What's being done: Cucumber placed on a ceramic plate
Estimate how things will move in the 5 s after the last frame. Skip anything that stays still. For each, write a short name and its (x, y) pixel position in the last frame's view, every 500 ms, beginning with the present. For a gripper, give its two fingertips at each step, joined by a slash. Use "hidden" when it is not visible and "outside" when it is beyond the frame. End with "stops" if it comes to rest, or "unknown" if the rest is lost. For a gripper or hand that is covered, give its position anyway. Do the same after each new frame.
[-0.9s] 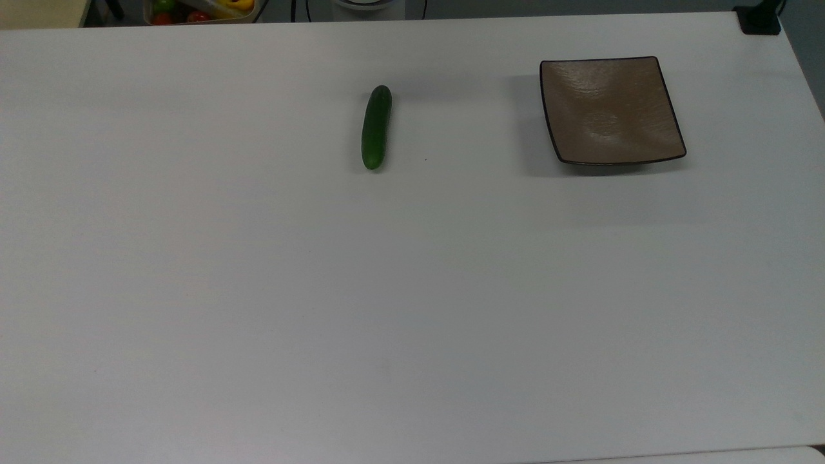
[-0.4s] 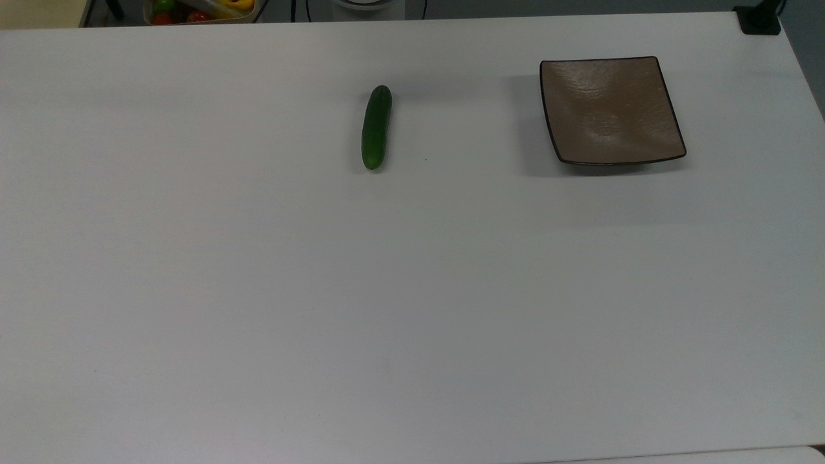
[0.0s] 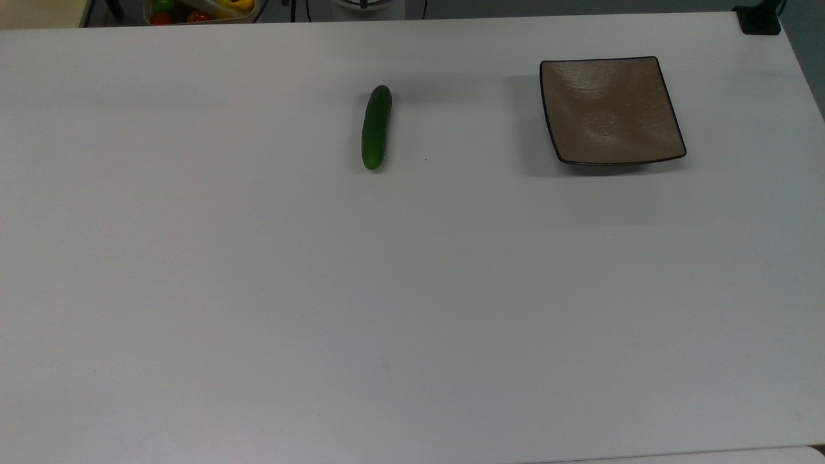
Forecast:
green cucumber: (375, 128) (375, 128) (375, 128) (375, 128) (375, 128) (375, 127) (375, 116) (364, 92) (353, 50) (437, 18) (539, 12)
black two-finger gripper: (285, 5)/(363, 6) (306, 41)/(377, 42) (342, 77)/(404, 74) (345, 111)/(404, 109) (349, 127)/(403, 127) (358, 136)/(399, 136) (359, 125)/(394, 125) (348, 102)/(380, 102) (337, 60)/(372, 59) (420, 34)/(457, 28) (519, 29)/(558, 19)

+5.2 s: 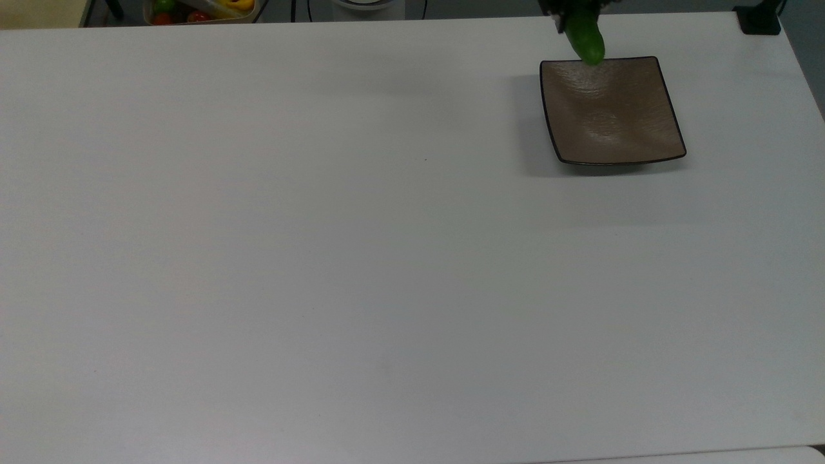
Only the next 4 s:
green cucumber: (580, 15) (597, 60) (599, 92) (597, 108) stops
black two-finger gripper: (559, 32)/(598, 22) (579, 72)/(614, 63) (582, 102)/(615, 94) (575, 109)/(616, 102) (564, 81)/(626, 72) outside outside outside (304, 28)/(384, 23)

